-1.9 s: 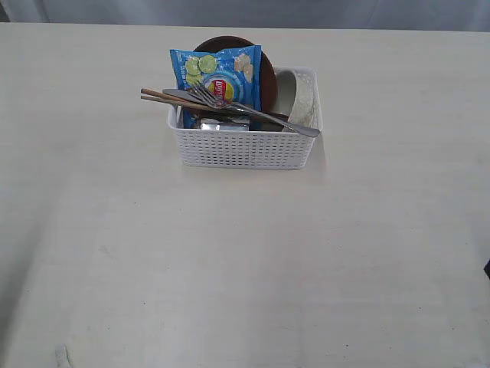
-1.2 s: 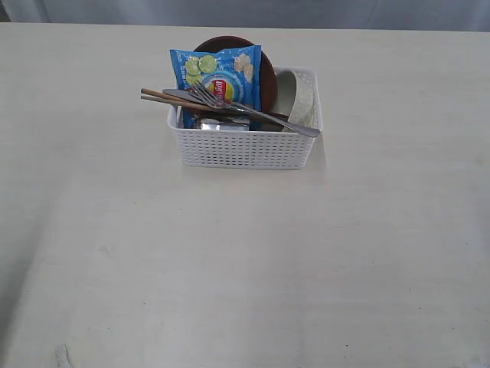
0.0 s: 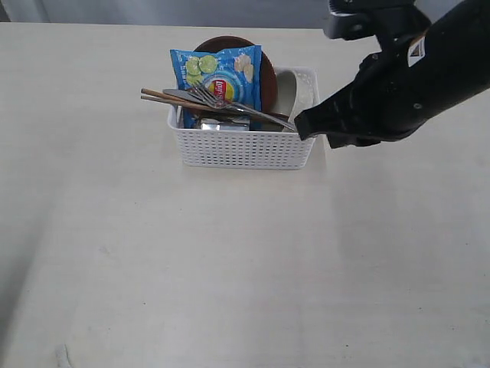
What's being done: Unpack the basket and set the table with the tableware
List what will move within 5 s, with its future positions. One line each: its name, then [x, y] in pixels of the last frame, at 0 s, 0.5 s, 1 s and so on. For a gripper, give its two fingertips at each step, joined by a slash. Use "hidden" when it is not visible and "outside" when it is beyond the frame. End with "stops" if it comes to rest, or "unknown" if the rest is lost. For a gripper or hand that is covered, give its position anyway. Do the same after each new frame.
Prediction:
metal fork: [251, 111] [251, 111] [251, 111] [251, 111] [251, 111] [251, 111] [251, 112] [254, 103] [146, 118] [125, 178] [136, 192]
robot's right gripper: [334, 136]/[334, 136] [305, 64]/[305, 64] [252, 74]/[252, 74] [214, 86]/[214, 86] [222, 94]/[239, 77] [240, 109]/[255, 94] [234, 114]/[250, 102] [242, 116]/[244, 114] [178, 87]/[180, 87] [113, 185]/[116, 185] [148, 201]/[151, 202]

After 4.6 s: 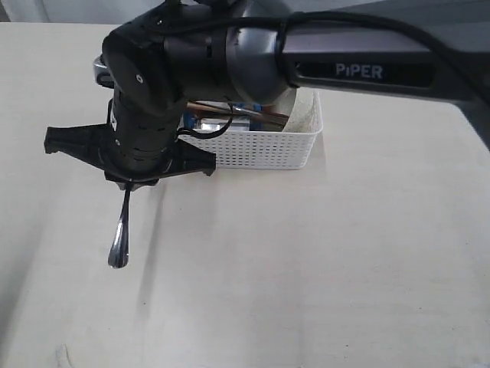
metal fork: [127, 192] [138, 192] [149, 192] [154, 197] [152, 201] stops
wooden chopstick: [214, 107] [214, 107] [214, 107] [214, 107] [214, 107] [214, 107] [214, 107] [214, 107] [215, 105] [218, 100] [221, 96]
robot's right gripper: [124, 183]/[127, 183] [145, 192]/[148, 192] [151, 179]/[153, 180] [155, 187]/[157, 187] [144, 186]/[167, 189] [111, 153]/[140, 149] [219, 59]/[239, 45] [225, 98]/[238, 82] [226, 104]/[243, 81] [221, 124]/[235, 102] [224, 108]/[226, 105]

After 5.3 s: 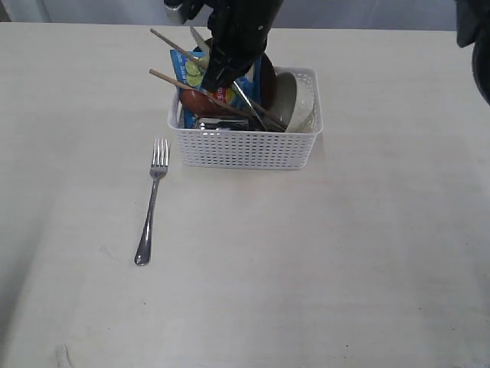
metal table knife: [229, 79] [228, 67] [230, 45] [270, 17] [394, 67] [414, 124] [403, 177] [390, 190] stops
wooden chopstick: [219, 79] [211, 61] [208, 20] [270, 3] [398, 59] [415, 116] [401, 170] [398, 178] stops
robot's right gripper: [219, 83]/[221, 80] [212, 64]/[214, 61] [203, 16]/[206, 13] outside [392, 13]/[396, 12] [406, 147]/[410, 148] [392, 170]/[396, 170] [384, 158]/[402, 162] [362, 168]/[381, 166] [376, 185]/[394, 182] [380, 200]/[387, 199]

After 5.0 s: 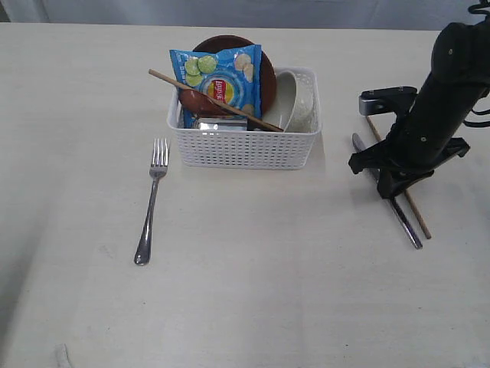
metal table knife: [387, 190] [386, 130] [250, 143] [136, 165] [99, 191] [117, 194] [125, 196] [129, 200] stops
robot's right gripper: [380, 200]/[387, 199] [381, 132]/[389, 132] [275, 136]/[284, 136] [90, 167]/[103, 168] [93, 193]/[103, 195] [113, 184]/[122, 186] [119, 194]/[128, 196] [126, 196]/[135, 197] [125, 195]/[134, 196] [120, 193]/[138, 196] [94, 153]/[116, 155]

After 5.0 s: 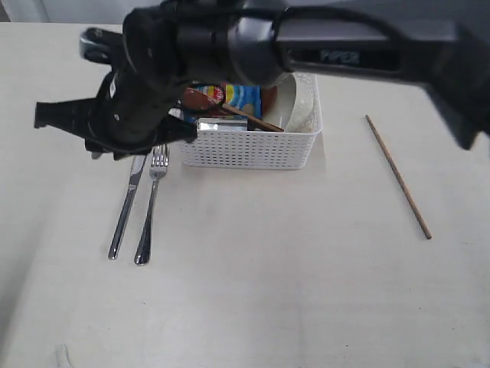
wooden chopstick: [216, 101] [216, 101] [216, 101] [216, 101] [213, 99] [218, 74] [287, 17] [413, 100] [425, 167] [421, 178] [421, 178]
dark wooden spoon: [228, 113] [228, 113] [228, 113] [228, 113] [226, 109] [230, 89] [290, 32] [409, 120] [415, 181] [410, 190] [410, 190]
robot's right gripper: [94, 153]/[116, 155] [151, 48]/[172, 42] [211, 95]/[223, 84] [186, 98]/[210, 76] [187, 110]/[209, 88] [198, 95]/[206, 86] outside [403, 77]/[417, 78] [388, 152]/[412, 158] [343, 19]/[364, 28] [238, 9]/[273, 2]

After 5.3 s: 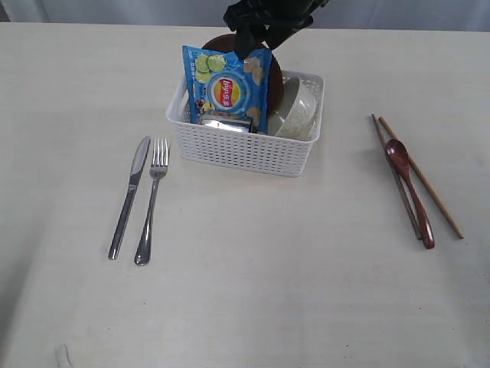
round brown plate: [239, 78] [239, 78] [239, 78] [238, 78] [237, 67] [263, 24] [329, 10] [381, 52] [376, 62] [371, 72] [366, 81]
white plastic basket: [245, 123] [245, 123] [245, 123] [243, 123] [231, 122] [222, 118] stops
blue bag of chips: [227, 89] [227, 90] [227, 90] [226, 89] [219, 83] [213, 73] stops
shiny metal cup: [226, 127] [226, 127] [226, 127] [223, 126] [206, 120] [189, 106] stops
speckled white bowl: [292, 111] [292, 111] [292, 111] [288, 113] [266, 120] [238, 128] stops
robot's right gripper: [237, 54]/[267, 44] [231, 60]/[261, 52] [241, 41]/[268, 30] [228, 42]/[251, 27] [233, 27]/[238, 23] outside outside [408, 35]/[414, 38] [400, 57]/[412, 67] outside [231, 34]/[260, 32]

